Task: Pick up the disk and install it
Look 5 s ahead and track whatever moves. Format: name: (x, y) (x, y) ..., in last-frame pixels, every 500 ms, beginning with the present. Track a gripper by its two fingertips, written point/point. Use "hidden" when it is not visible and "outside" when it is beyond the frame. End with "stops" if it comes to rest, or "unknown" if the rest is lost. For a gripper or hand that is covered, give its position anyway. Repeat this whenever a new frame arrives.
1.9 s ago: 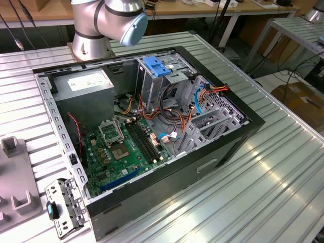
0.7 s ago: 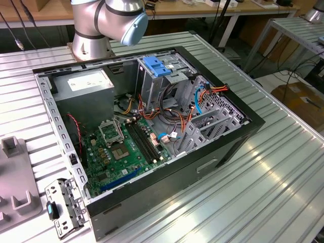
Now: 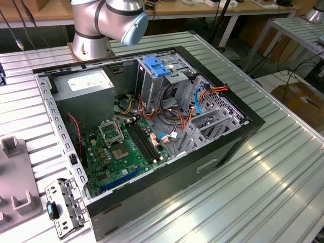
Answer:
hard disk in blue caddy: (1, 74) (2, 67) (3, 61) (4, 55) (5, 49) (6, 44) (7, 40) (8, 37) (10, 35) (13, 33) (15, 34)

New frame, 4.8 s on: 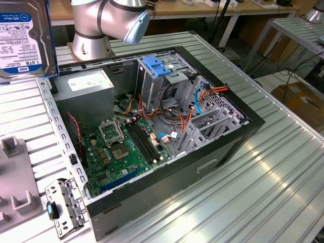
hard disk in blue caddy: (14, 32) (17, 36) (21, 37) (25, 38) (32, 38) (39, 37) (46, 37) (54, 36) (61, 36) (69, 35) (76, 34)
gripper: outside outside outside outside (4, 21)/(8, 32) (11, 20)/(15, 31) (20, 20)/(24, 31) (29, 20)/(33, 30) (36, 19)/(41, 29) (45, 19)/(50, 29) (50, 18)/(56, 28)

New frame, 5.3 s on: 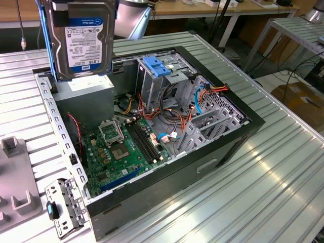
hard disk in blue caddy: (80, 34) (88, 33) (96, 32) (103, 32) (104, 32) (106, 32) (107, 32) (108, 32) (108, 33) stops
gripper: (56, 18)/(61, 27) (66, 17)/(72, 26) (75, 16)/(81, 26) (84, 16)/(91, 25) (87, 16)/(94, 25) (88, 16)/(94, 25) (88, 16)/(94, 25) (89, 16)/(95, 25) stops

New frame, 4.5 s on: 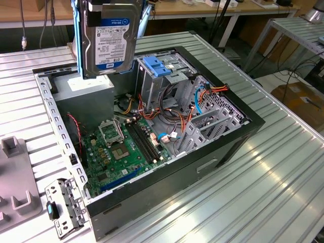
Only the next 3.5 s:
hard disk in blue caddy: (109, 33) (110, 34) (111, 35) (112, 36) (114, 40) (116, 43) (119, 46) (120, 49)
gripper: (89, 17)/(96, 26) (90, 18)/(96, 27) (91, 19)/(97, 28) (92, 20)/(98, 30) (93, 22)/(100, 32) (96, 25)/(102, 35) (99, 29)/(106, 40) (101, 32)/(109, 43)

